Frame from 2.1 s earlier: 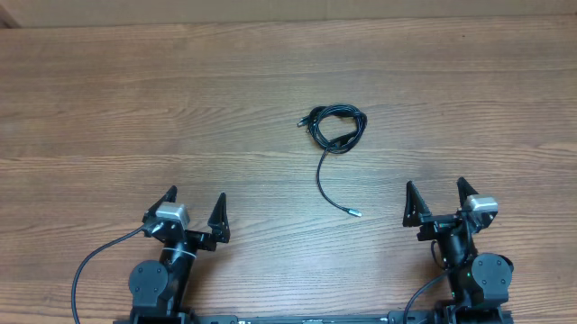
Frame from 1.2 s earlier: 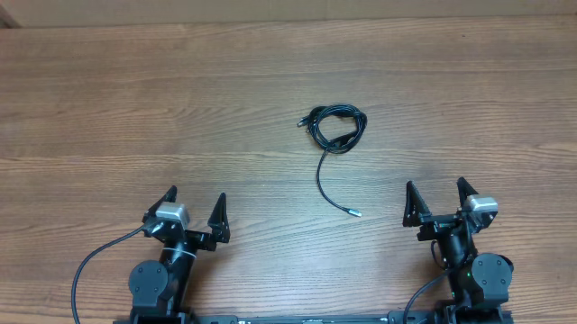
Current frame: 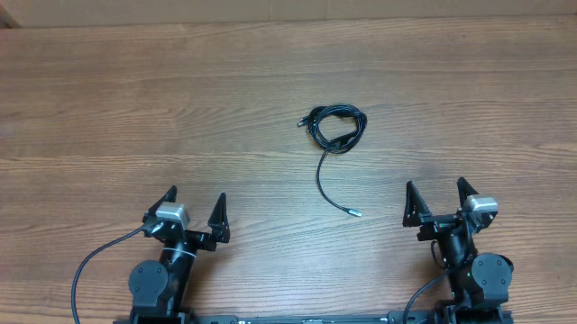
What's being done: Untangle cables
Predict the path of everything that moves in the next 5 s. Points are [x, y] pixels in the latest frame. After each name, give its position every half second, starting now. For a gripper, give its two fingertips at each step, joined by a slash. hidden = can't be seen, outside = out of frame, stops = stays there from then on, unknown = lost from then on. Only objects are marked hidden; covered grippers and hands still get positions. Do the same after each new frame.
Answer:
robot's left gripper: [177, 188]/[222, 193] [177, 188]/[222, 193] [182, 194]/[226, 200] [170, 194]/[220, 203] [156, 133]/[212, 138] [287, 113]/[328, 137] [305, 123]/[328, 120] [315, 138]/[324, 135] [302, 124]/[323, 119] [301, 129]/[316, 125] [305, 135]/[308, 135]
robot's right gripper: [412, 184]/[457, 180] [410, 184]/[455, 178] [407, 185]/[453, 176] [420, 197]/[472, 180] [423, 167]/[475, 158] [400, 146]/[446, 147] [402, 142]/[442, 146] stops

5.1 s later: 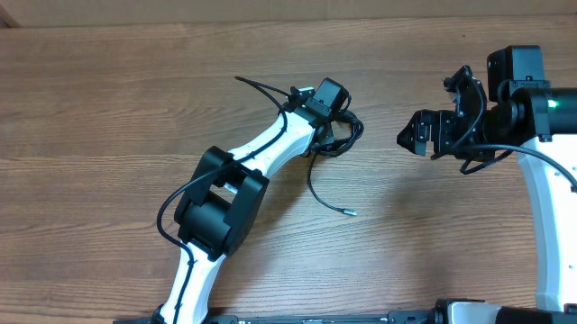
black cable bundle: [334, 141] [331, 131] [330, 118] [327, 126] [326, 132] [323, 134] [320, 134] [319, 132] [324, 128] [331, 125] [337, 123]
robot's left gripper: [306, 135]/[306, 135] [323, 114]/[323, 114] [317, 98]/[317, 98] [316, 110]/[316, 110] [316, 115]/[317, 114] [318, 115]/[318, 115] [318, 115]/[318, 115] [318, 114]/[318, 114] [321, 110]/[321, 110] [331, 104]/[332, 104] [330, 96]/[330, 95]
robot's right gripper: [401, 141]/[445, 146] [396, 130]/[437, 135] [373, 120]/[404, 120] [359, 121]/[388, 119] [356, 134]/[376, 129] [352, 136]/[362, 133] [337, 136]/[346, 132] [340, 131]/[340, 131] [341, 134]/[357, 133] [337, 122]/[357, 119] [352, 124]/[354, 124]

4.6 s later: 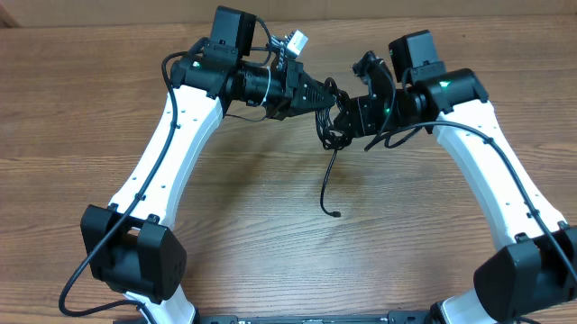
black cable bundle: [333, 124] [338, 123] [317, 131] [321, 139] [325, 147] [324, 162] [323, 177] [323, 186] [322, 184] [319, 156] [322, 140]
robot's left gripper: [333, 101]/[333, 101] [328, 95]/[328, 95] [285, 109]/[285, 109] [243, 104]/[244, 104] [304, 109]/[305, 109] [305, 134]/[316, 136] [295, 154]/[309, 156] [298, 166]/[312, 167] [306, 169]/[306, 169] [310, 148]/[311, 148] [319, 117]/[319, 117]
robot's right gripper: [338, 124]/[354, 121] [353, 128]/[355, 127] [351, 137]/[352, 136] [361, 125]/[361, 125] [378, 108]/[417, 109] [391, 111]/[436, 116] [395, 114]/[443, 121] [396, 114]/[445, 121] [396, 114]/[445, 121] [384, 113]/[426, 120] [364, 108]/[398, 114]

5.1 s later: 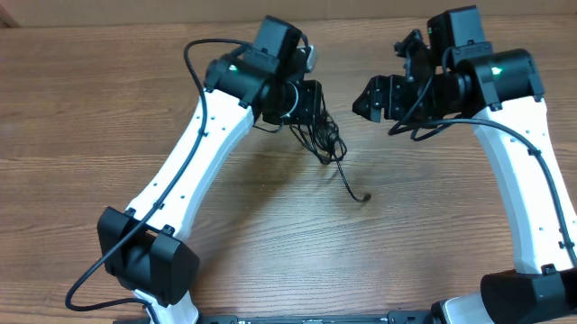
black cable bundle: [323, 138] [310, 108] [317, 105] [327, 106] [333, 108] [353, 120] [353, 139] [333, 160] [323, 172] stops
robot's left gripper: [317, 112]/[317, 112] [322, 79]/[322, 79] [333, 67]/[333, 67] [333, 56]/[333, 55] [336, 42]/[337, 42] [264, 4]/[264, 4] outside [230, 74]/[234, 72] [217, 100]/[245, 96] [316, 115]/[338, 123] [327, 139]/[341, 141]
robot's right gripper: [358, 109]/[392, 115] [347, 110]/[379, 115] [339, 108]/[366, 113] [333, 109]/[357, 115] [330, 126]/[342, 130] [372, 140]/[382, 144] [385, 164]/[402, 170] [381, 155]/[405, 162] [393, 139]/[434, 154] [413, 132]/[454, 151] [413, 133]/[454, 151]

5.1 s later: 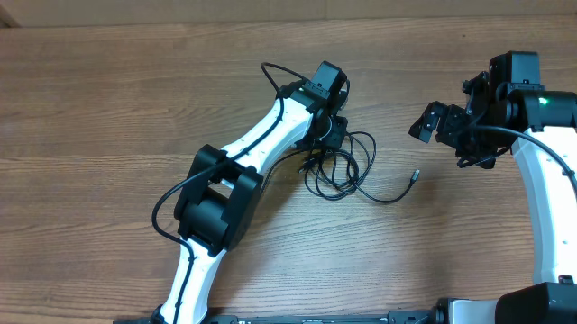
black cable bundle: [323, 173] [322, 175] [334, 140] [332, 138] [318, 113] [336, 138] [343, 146] [346, 146] [348, 155] [360, 172] [362, 176]
robot's left gripper: [326, 141]/[339, 143] [333, 147]/[334, 147] [345, 102]/[345, 102] [346, 103]/[346, 103] [266, 69]/[266, 69] [173, 86]/[173, 86] [186, 84]/[186, 84] [268, 96]/[270, 96] [311, 115]/[315, 115] [358, 142]/[366, 144] [364, 155]/[373, 156]
robot's right gripper: [413, 133]/[454, 151] [413, 130]/[453, 148] [383, 125]/[416, 137] [378, 130]/[398, 140] [380, 136]/[400, 147] [412, 151]/[434, 165] [397, 152]/[425, 167] [408, 125]/[449, 143] [452, 103]/[493, 128] [473, 102]/[509, 132] [470, 101]/[505, 131]

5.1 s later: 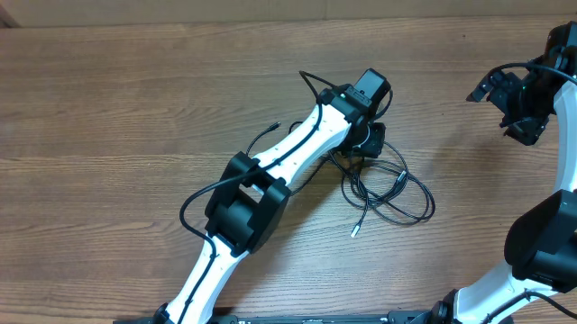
black cable bundle: [362, 176] [363, 173] [361, 176] [359, 173] [356, 167] [348, 162] [323, 159] [276, 138] [263, 126] [257, 123] [254, 121]
robot's left gripper: [364, 151]/[377, 152] [357, 157]/[371, 157] [344, 151]/[361, 150] [349, 147]/[366, 147] [361, 158]/[361, 158] [374, 101]/[374, 101] [349, 42]/[349, 42] outside outside outside outside
robot's right gripper: [470, 100]/[504, 131] [470, 99]/[504, 130] [469, 99]/[504, 129] [469, 99]/[504, 129] [469, 99]/[504, 130] [466, 98]/[501, 128] [415, 90]/[447, 107] [363, 104]/[397, 109] [334, 123]/[372, 122] [297, 151]/[329, 141] [313, 151]/[313, 151]

